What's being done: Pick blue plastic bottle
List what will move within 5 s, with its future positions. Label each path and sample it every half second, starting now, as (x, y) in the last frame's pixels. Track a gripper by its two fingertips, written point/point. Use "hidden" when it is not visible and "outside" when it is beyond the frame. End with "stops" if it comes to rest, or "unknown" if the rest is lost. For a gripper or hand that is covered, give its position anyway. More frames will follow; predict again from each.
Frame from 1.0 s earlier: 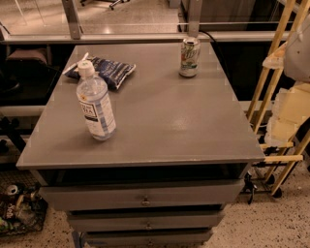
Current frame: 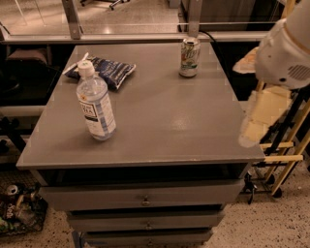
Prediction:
clear bluish plastic bottle: (96, 104) (96, 104) (96, 104) (96, 104) (96, 104) (96, 104) (96, 104) (96, 104) (96, 104) (92, 106) (88, 109)
robot gripper: (245, 144)/(234, 69) (215, 150)/(203, 78) (185, 156)/(173, 87) (160, 159)/(150, 93) (145, 155)/(142, 91) (130, 151)/(134, 89) (116, 149)/(124, 88) (104, 147)/(114, 88) (91, 146)/(103, 87) (86, 140)/(96, 92) (81, 135)/(90, 97)

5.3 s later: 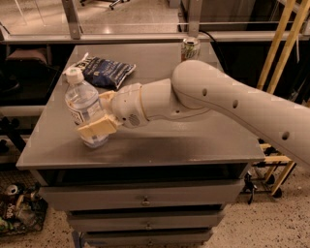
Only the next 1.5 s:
clear bluish plastic bottle: (86, 110) (88, 102) (91, 93) (93, 86)
robot gripper: (77, 131)/(86, 100) (79, 122)/(88, 92) (82, 112)/(91, 82) (85, 106)/(93, 74)

